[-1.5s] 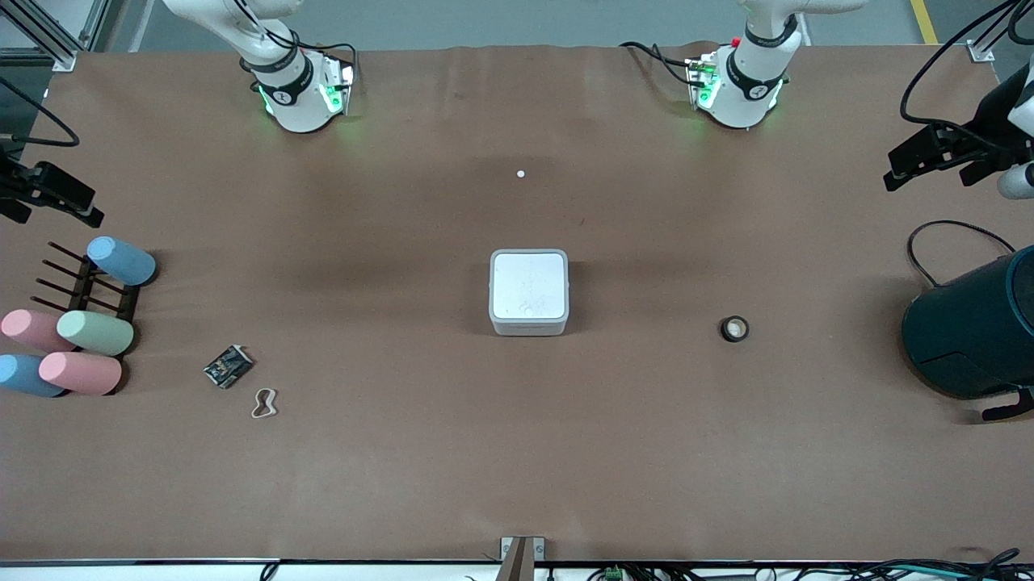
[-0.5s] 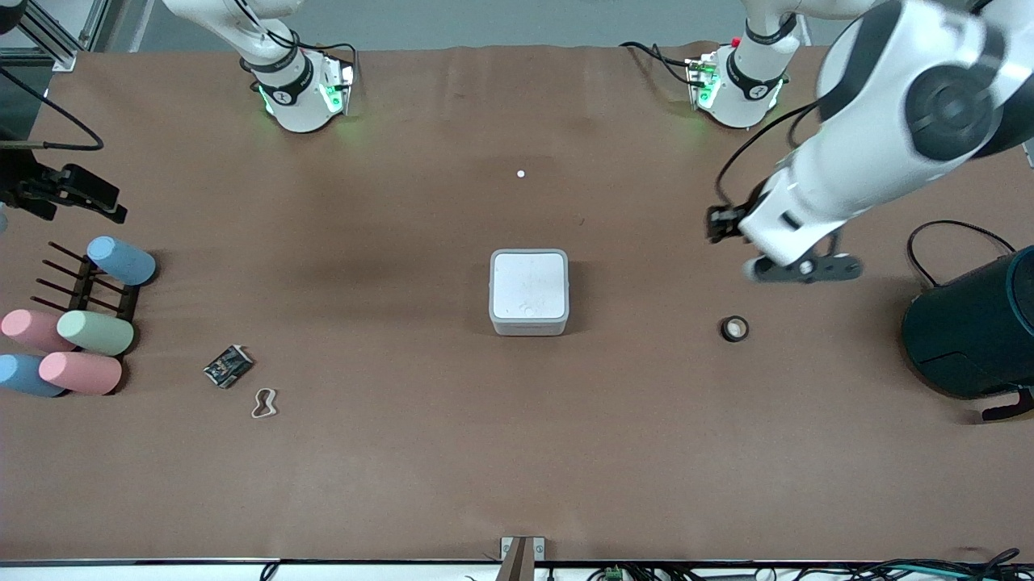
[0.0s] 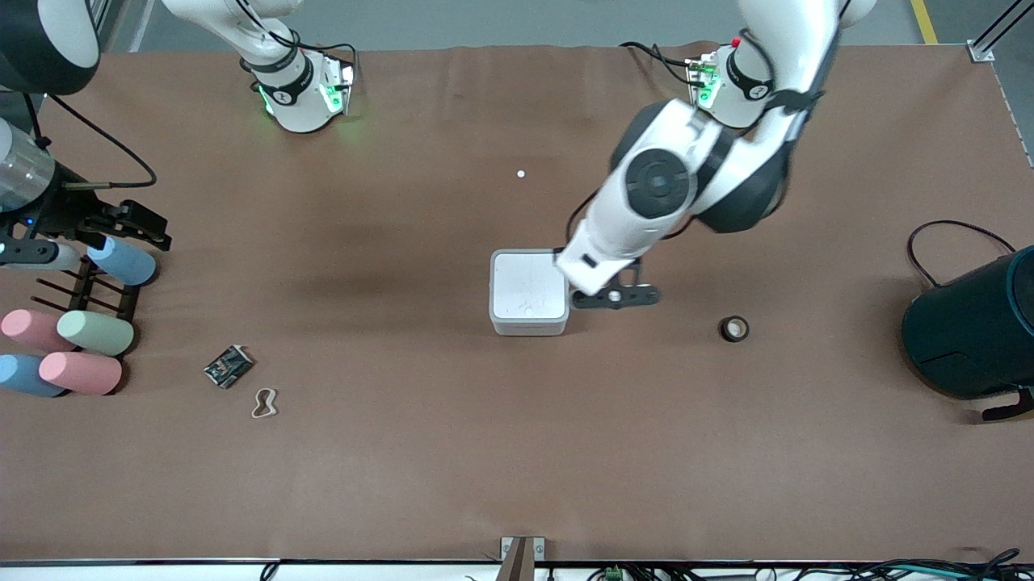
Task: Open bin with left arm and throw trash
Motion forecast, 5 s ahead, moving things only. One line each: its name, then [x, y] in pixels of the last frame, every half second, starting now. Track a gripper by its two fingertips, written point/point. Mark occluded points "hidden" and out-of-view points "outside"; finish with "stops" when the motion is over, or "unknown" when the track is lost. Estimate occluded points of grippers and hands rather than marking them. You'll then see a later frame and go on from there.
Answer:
white bin lid: [528, 286] [528, 286] [528, 286] [528, 286] [528, 286] [528, 286] [528, 281] [528, 255] stops
robot's left gripper: [583, 269]/[584, 269] [552, 297]/[552, 297] [545, 309]/[545, 308] [538, 310]/[539, 310] [524, 307]/[524, 307] [523, 310]/[524, 310] [520, 311]/[522, 311] [565, 302]/[570, 302] [685, 276]/[716, 275] [816, 240]/[886, 232] [844, 230]/[914, 223]
robot's right gripper: [106, 245]/[166, 245] [146, 273]/[202, 272] [178, 317]/[229, 316] [201, 363]/[250, 363] [225, 397]/[269, 399] [227, 405]/[271, 404] [229, 404]/[272, 401] [239, 407]/[278, 404] [249, 407]/[276, 404] [259, 407]/[270, 406] [270, 405]/[278, 404]

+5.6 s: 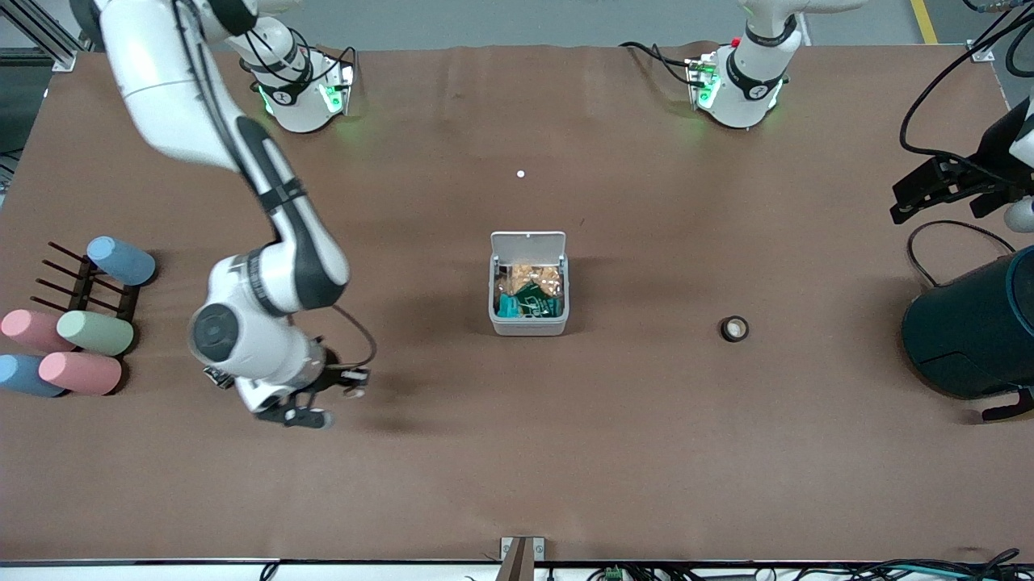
white rubber band: [354, 386] [446, 343] [512, 304] [535, 297] [542, 302] [546, 307] [546, 307] [546, 307] [546, 307] [546, 307] hidden
black tape roll: [734, 329] [734, 329] [734, 329] [734, 329] [734, 329] [734, 329] [734, 329] [729, 328] [680, 311] [586, 286] [556, 292]
robot's left gripper: [896, 218]/[970, 212] [886, 208]/[960, 203] [823, 310]/[884, 306] [749, 365]/[797, 360] [700, 356]/[741, 352] [705, 337]/[747, 333] [715, 327]/[756, 323] [720, 325]/[744, 322] [676, 314]/[701, 311] [560, 284]/[587, 279] [516, 290]/[541, 286]
robot's right gripper: [350, 383]/[358, 384] [448, 338]/[457, 340] [507, 307]/[515, 309] [513, 293]/[536, 298] [488, 301]/[531, 310] [414, 339]/[457, 343] [336, 357]/[378, 355] [253, 371]/[295, 363] [199, 371]/[240, 373] [193, 362]/[225, 381] [201, 359]/[232, 380]

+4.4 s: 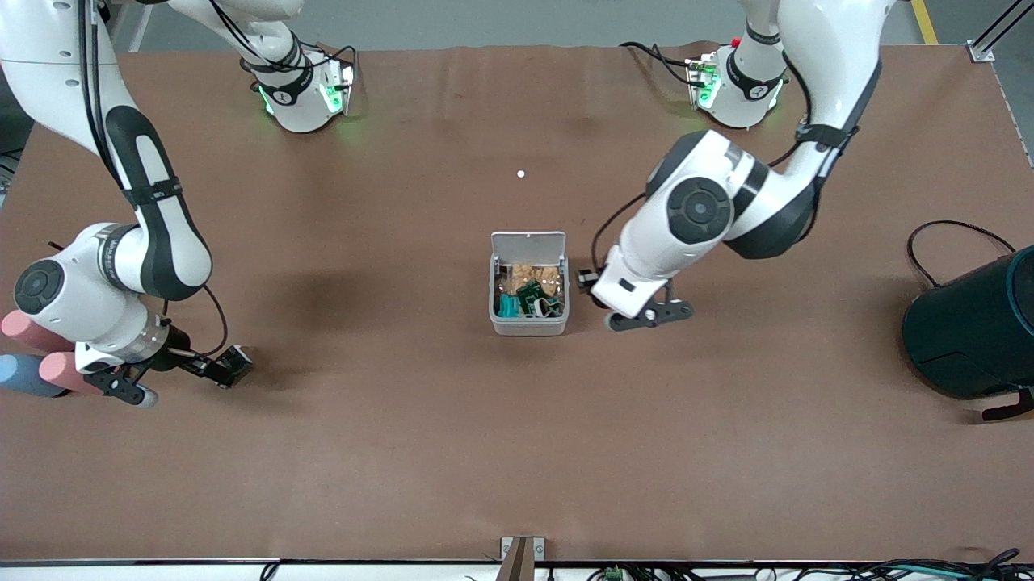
black tape roll: [595, 284] [565, 290] [535, 296] [514, 300] stops
small black packet: [229, 366] [229, 366] [229, 366] [230, 366] [234, 366] [272, 357] [358, 350] [445, 326] [476, 309] [504, 293] [519, 282]
robot's left gripper: [587, 289]/[614, 285] [522, 287]/[547, 283] [504, 294]/[529, 290] [500, 302]/[545, 297] [597, 302]/[648, 294] [765, 269]/[825, 262] [847, 235]/[914, 230] [875, 210]/[946, 205] [887, 201]/[959, 196] [880, 196]/[953, 195] [873, 185]/[944, 185]
robot's right gripper: [193, 365]/[228, 381] [199, 358]/[229, 379] [206, 364]/[235, 384] [215, 368]/[235, 381] [219, 370]/[235, 381] [260, 360]/[279, 369] [342, 352]/[359, 366] [431, 325]/[447, 342] [492, 285]/[510, 300] [500, 273]/[523, 292] [487, 282]/[522, 309]

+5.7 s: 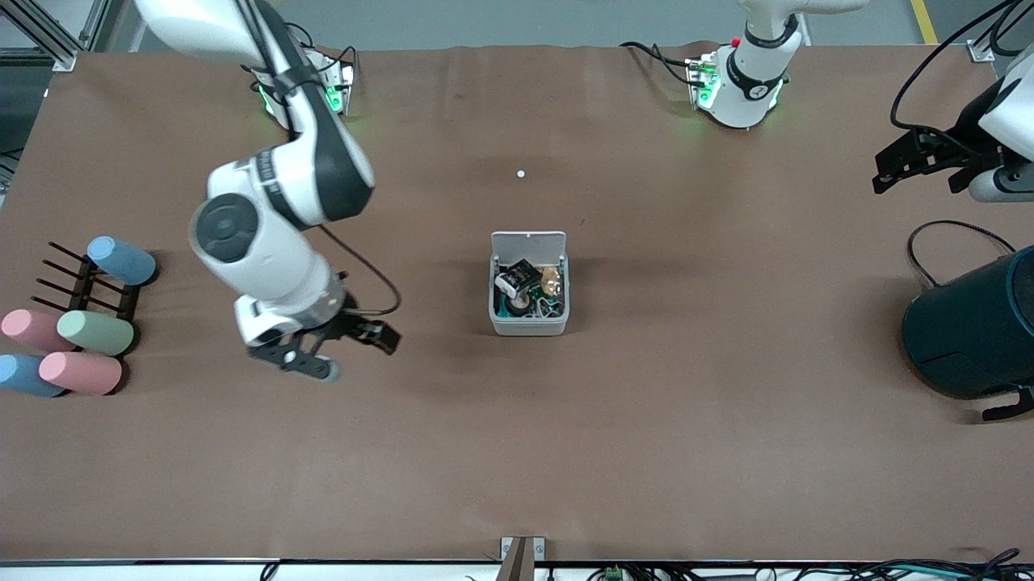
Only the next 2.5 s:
robot's right gripper: [341, 336]/[388, 349] [213, 374]/[266, 371] [110, 377]/[165, 370] [66, 333]/[125, 325] [38, 306]/[102, 297] outside/[70, 229]

